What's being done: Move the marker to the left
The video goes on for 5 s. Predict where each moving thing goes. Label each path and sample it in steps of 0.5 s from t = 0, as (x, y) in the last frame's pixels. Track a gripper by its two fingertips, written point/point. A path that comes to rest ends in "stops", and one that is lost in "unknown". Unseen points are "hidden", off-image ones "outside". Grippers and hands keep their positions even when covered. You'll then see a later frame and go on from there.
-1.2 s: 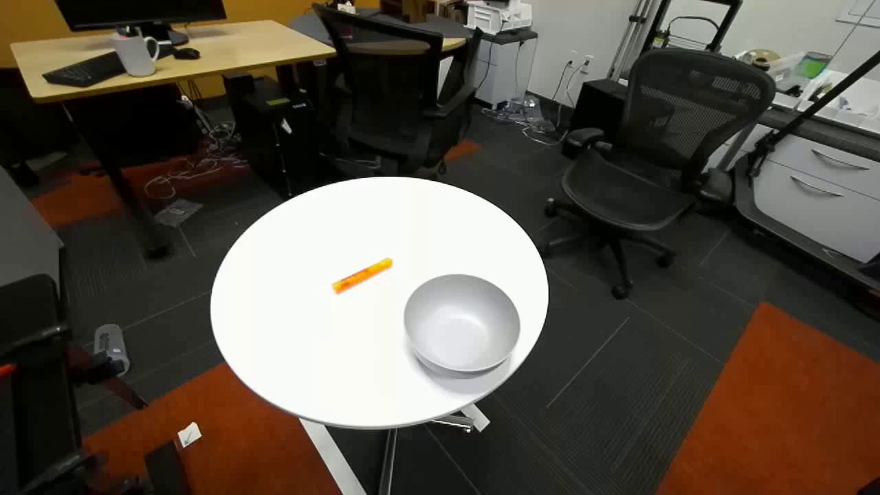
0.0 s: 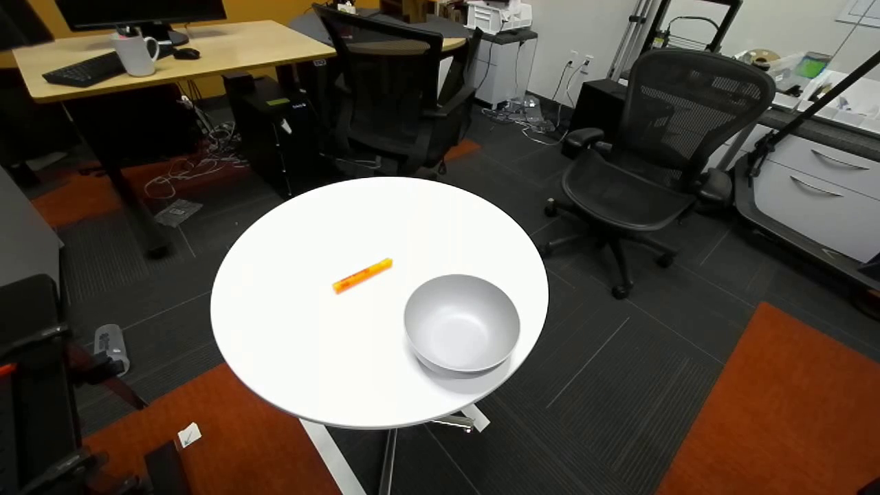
gripper: (21, 45)/(44, 40) (174, 121)/(165, 105) (249, 197)/(228, 173) (307, 229)/(277, 205) (346, 241)/(315, 217) (351, 243)/(320, 220) (365, 253)/(330, 231) (366, 265)/(331, 240) (377, 268)/(343, 244) (372, 283)/(340, 259) (362, 285)/(348, 274)

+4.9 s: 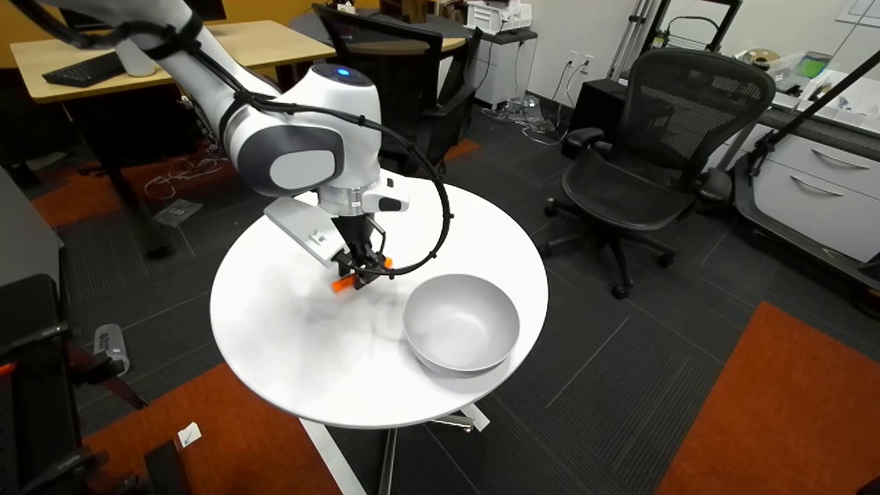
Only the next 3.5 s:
orange marker: (363, 275) (358, 266) (358, 224) (359, 197) (361, 199) stops
gripper: (362, 286)/(346, 273) (357, 278)/(350, 272) (360, 225)/(353, 220) (353, 202)/(349, 197) (357, 205)/(353, 199) (363, 206)/(356, 196) (365, 198)/(347, 175) (358, 180)/(336, 157)

